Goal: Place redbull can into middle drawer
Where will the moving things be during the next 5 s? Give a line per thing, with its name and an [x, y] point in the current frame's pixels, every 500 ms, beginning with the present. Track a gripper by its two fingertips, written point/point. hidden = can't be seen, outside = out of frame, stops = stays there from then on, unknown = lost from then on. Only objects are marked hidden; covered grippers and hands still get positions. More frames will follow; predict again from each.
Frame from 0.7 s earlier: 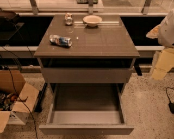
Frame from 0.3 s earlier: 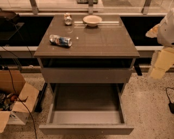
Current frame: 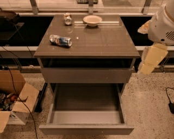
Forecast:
robot gripper with yellow fingers: [141, 76]/[138, 31] [121, 66]/[118, 24] [109, 61]/[107, 22] [102, 59]/[100, 23] [90, 57]/[90, 23] [79, 55]/[80, 25] [71, 53]/[74, 27] [65, 52]/[69, 29] [61, 51]/[64, 35] [60, 49]/[61, 40] [62, 48]/[62, 40]

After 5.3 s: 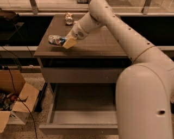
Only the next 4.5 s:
blue and silver Red Bull can: [60, 41] [66, 48] [75, 67] [80, 90] [83, 104] [84, 105] [84, 108] [86, 110] [88, 112] [90, 114]
robot gripper with yellow fingers: [64, 47]/[63, 40] [71, 54]/[70, 45] [81, 74]/[80, 64] [85, 98]/[86, 87] [87, 112]/[89, 102] [86, 112]/[89, 103] [86, 115]/[89, 107] [88, 116]/[90, 109] [90, 118]/[92, 111] [89, 121]/[93, 111]

